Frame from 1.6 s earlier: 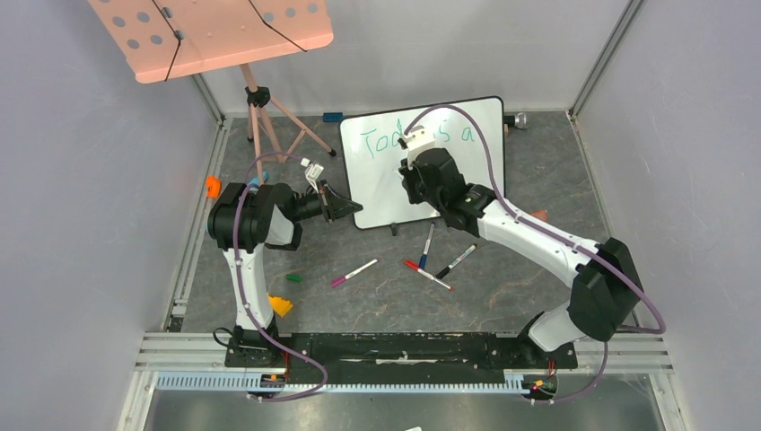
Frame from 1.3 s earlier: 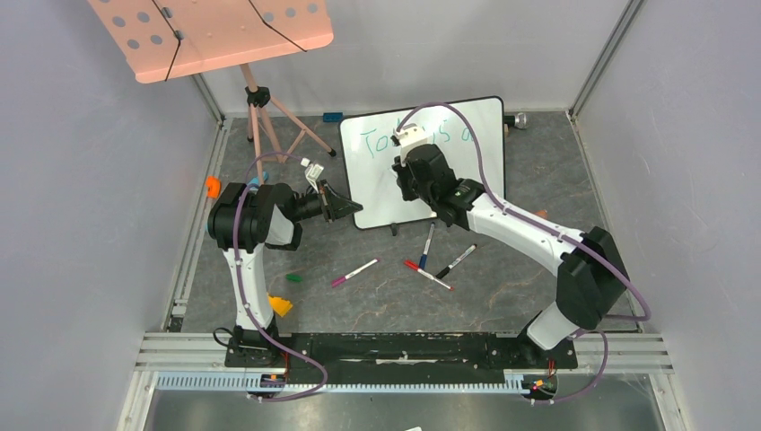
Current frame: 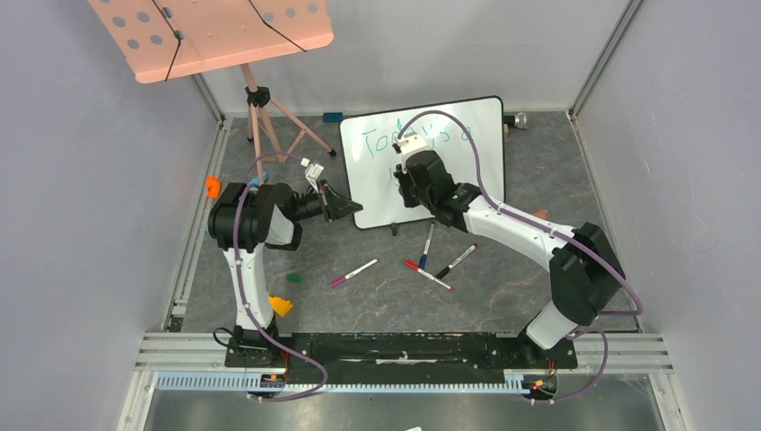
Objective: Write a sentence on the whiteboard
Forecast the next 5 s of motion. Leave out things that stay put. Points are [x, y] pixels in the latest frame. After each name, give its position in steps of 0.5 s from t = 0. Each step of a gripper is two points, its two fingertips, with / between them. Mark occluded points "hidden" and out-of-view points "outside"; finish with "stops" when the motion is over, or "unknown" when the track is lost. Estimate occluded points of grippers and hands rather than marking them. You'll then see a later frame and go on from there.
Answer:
white marker with green tip: [405, 187] [407, 191] [408, 191] [410, 186] [413, 190] [414, 196] [417, 191] [419, 177] [419, 177] [422, 191] [424, 195]
robot's right gripper: [404, 188]/[406, 187] [406, 197]/[408, 197] [405, 190]/[406, 189] [407, 187]/[409, 186] [413, 191]/[415, 191] [410, 196]/[411, 196] [414, 188]/[416, 187] [414, 172]/[416, 172] [416, 173]/[418, 173] [420, 192]/[421, 191] [421, 192]/[422, 192]

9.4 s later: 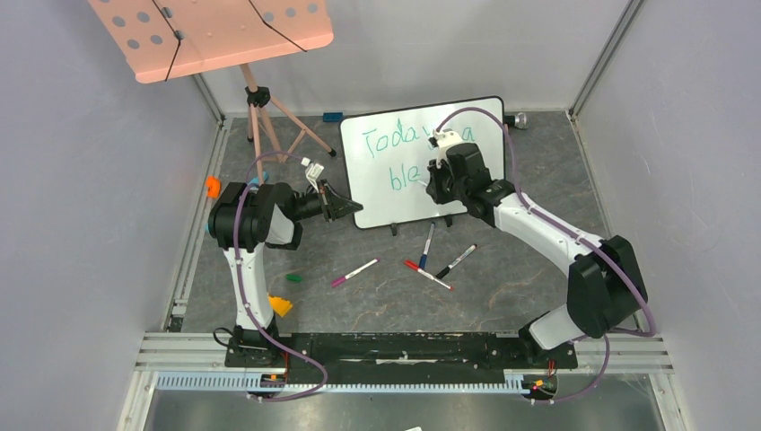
white marker with green tip: [434, 189] [440, 186] [443, 180] [443, 177] [442, 177] [442, 183] [441, 188] [452, 179] stops
robot's right gripper: [431, 188]/[433, 187] [436, 183]/[437, 183] [439, 176]/[441, 176] [442, 174]/[444, 174] [436, 174]/[437, 174] [443, 181]/[445, 181] [439, 187]/[440, 187] [450, 174]/[451, 173] stops

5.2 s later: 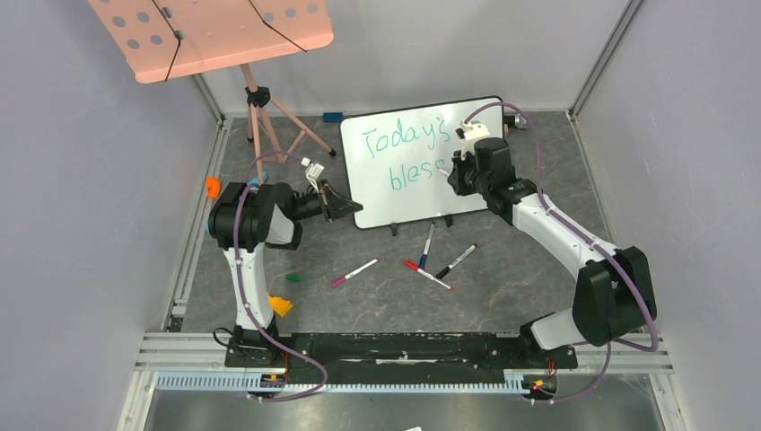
white marker with green tip: [455, 181] [459, 185] [452, 189] [467, 176] [470, 175] [468, 176] [464, 175] [463, 169] [464, 167] [466, 168] [465, 174]
robot's right gripper: [453, 178]/[454, 178] [457, 182]/[458, 182] [448, 187]/[450, 186] [463, 173]/[465, 172] [467, 171]/[468, 171] [466, 174]/[468, 173] [461, 172]/[463, 172] [460, 165]/[461, 165] [460, 164]/[462, 164] [464, 163]/[466, 163] [463, 170]/[464, 170]

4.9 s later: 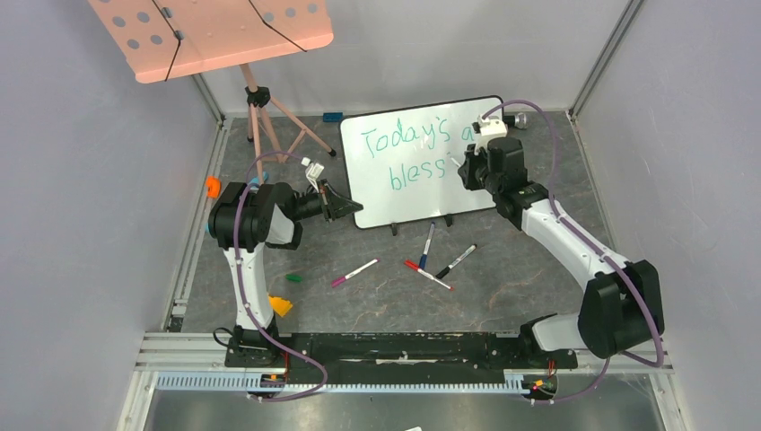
robot's right gripper: [463, 169]/[465, 169] [461, 173]/[463, 172] [463, 183]/[464, 183] [465, 178]/[466, 178] [469, 174]/[471, 174] [468, 172]/[470, 171] [468, 177]/[470, 177] [469, 180]/[470, 180] [468, 171]/[470, 170] [472, 170]/[474, 169] [474, 181]/[475, 181]

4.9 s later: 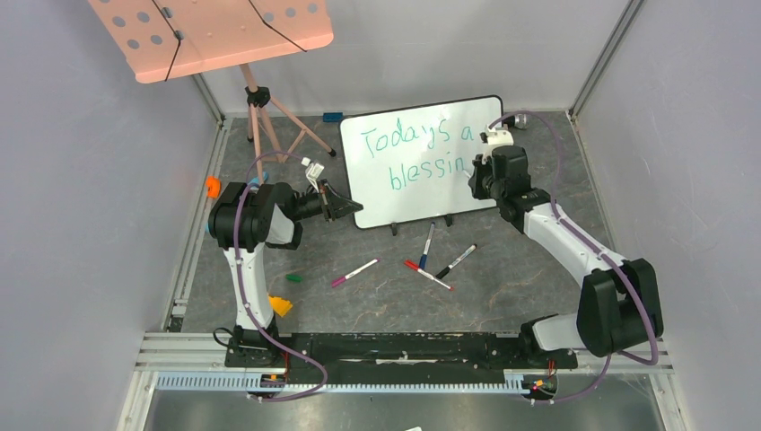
robot's right gripper: [474, 181]/[475, 181] [479, 175]/[480, 175] [480, 172]/[481, 172] [480, 169]/[482, 169] [477, 172]/[479, 172] [481, 179]/[482, 179] [484, 171]/[485, 171] [483, 171]/[485, 171] [480, 190]/[481, 190] [469, 189]/[471, 189] [484, 168]/[485, 168]

